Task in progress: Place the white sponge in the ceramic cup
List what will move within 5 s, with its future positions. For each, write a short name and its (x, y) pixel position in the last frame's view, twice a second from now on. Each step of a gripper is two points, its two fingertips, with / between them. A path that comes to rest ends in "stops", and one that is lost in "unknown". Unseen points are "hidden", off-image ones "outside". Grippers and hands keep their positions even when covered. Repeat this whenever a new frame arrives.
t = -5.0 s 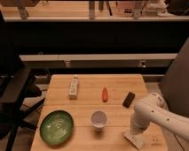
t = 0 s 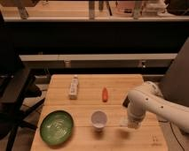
white sponge: (129, 123) (126, 123) (122, 122) (119, 122) (115, 121) (111, 120) (108, 120) (104, 119) (101, 118) (97, 118) (93, 117)
ceramic cup: (99, 121) (98, 120) (96, 120) (95, 119) (93, 119) (92, 119) (90, 118) (89, 118) (88, 117) (86, 117) (85, 116)
robot's right gripper: (130, 124)/(130, 122) (127, 122)/(127, 121) (123, 121)/(123, 120) (118, 122)/(118, 120) (113, 123)/(112, 122) (110, 123)/(110, 122) (107, 123)/(106, 122) (102, 122)/(101, 121) (98, 121)/(98, 119) (96, 119)/(95, 118) (97, 116)/(96, 115)

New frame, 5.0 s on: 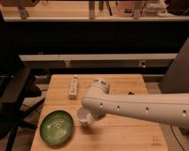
white sponge: (93, 117) (93, 117) (92, 117) (92, 117) (91, 117) (91, 117) (90, 117) (90, 117) (89, 117) stops
robot's right gripper: (97, 116)/(96, 115) (96, 116)/(94, 113) (93, 116)/(93, 114) (94, 116)/(93, 115) (93, 116)/(92, 115) (93, 116)/(92, 115) (93, 116)/(92, 115) (93, 115)/(92, 114) (92, 115)/(91, 114) stops

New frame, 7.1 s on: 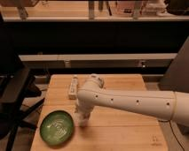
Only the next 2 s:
white sponge: (82, 117) (81, 116) (79, 116) (78, 115) (76, 114)
robot's right gripper: (81, 112)/(79, 112) (79, 112)/(77, 111) (84, 115)/(72, 109) (89, 116)/(69, 106) (87, 114)/(73, 107)

